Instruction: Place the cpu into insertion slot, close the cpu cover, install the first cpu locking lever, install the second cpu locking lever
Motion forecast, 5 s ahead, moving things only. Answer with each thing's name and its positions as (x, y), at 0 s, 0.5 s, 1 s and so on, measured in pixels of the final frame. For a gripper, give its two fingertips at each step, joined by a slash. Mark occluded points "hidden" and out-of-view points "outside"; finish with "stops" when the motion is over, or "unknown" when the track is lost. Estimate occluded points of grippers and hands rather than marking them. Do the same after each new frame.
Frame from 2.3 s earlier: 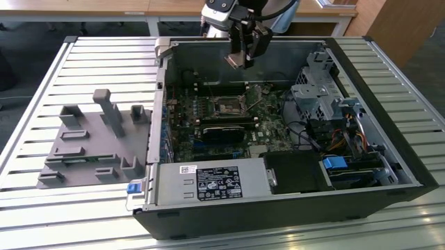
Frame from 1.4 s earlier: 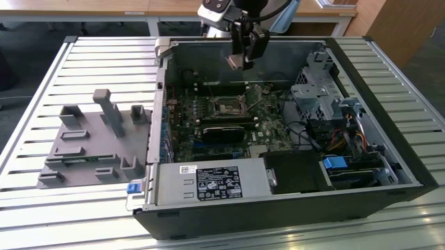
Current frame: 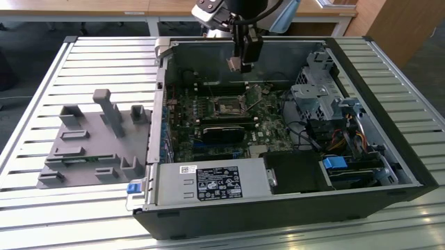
square CPU chip: (238, 64) (237, 64) (236, 66) (234, 69) (234, 72) (233, 74) (233, 76) (233, 78) (232, 81) (232, 84) (232, 86)
gripper: (247, 84)/(241, 70) (246, 85)/(240, 71) (244, 87)/(238, 73) (244, 90)/(238, 76) (243, 93)/(238, 79) (242, 94)/(238, 80) (242, 96)/(237, 82) (241, 98)/(237, 84) (241, 100)/(236, 86) (241, 103)/(236, 89) (240, 105)/(236, 92)

